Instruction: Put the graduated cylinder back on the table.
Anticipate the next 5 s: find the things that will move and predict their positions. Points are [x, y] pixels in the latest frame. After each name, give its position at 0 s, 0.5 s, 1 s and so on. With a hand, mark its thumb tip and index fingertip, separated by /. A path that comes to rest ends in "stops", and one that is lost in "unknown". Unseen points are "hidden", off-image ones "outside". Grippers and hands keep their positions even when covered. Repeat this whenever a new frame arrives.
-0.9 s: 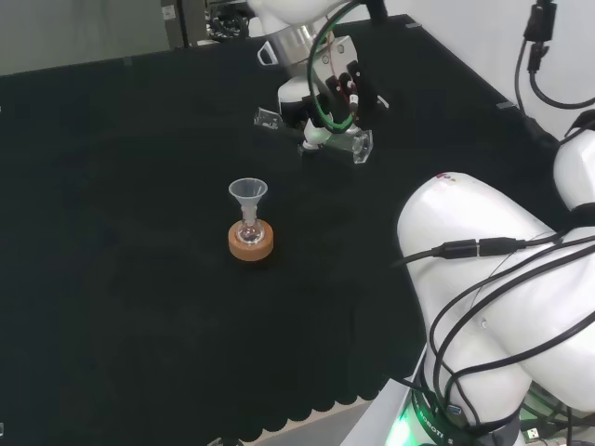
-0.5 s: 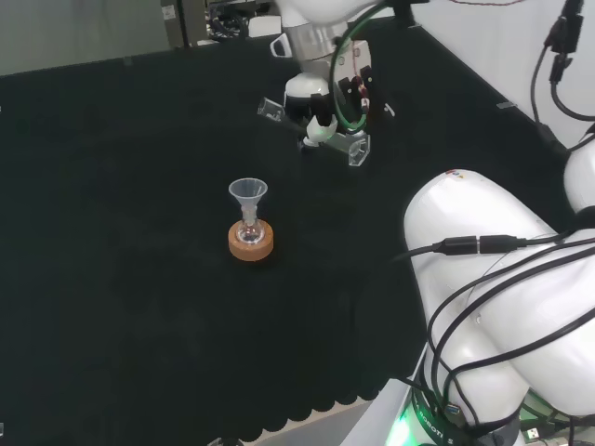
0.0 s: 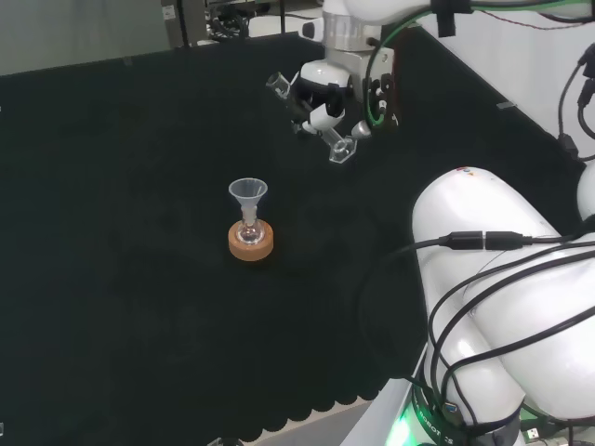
clear graduated cylinder: [311, 117] [310, 103] [305, 102] [300, 104] [297, 107] [294, 110] [294, 114] stops
five-fingered robot hand: [297, 128]/[294, 108] [297, 111]/[295, 95] [293, 107]/[291, 95] [289, 109]/[288, 98] [285, 112]/[286, 102] [282, 115]/[284, 106] [283, 119]/[284, 109] [286, 120]/[284, 110] [287, 117]/[280, 103] [289, 108]/[282, 85] [295, 88]/[289, 59]

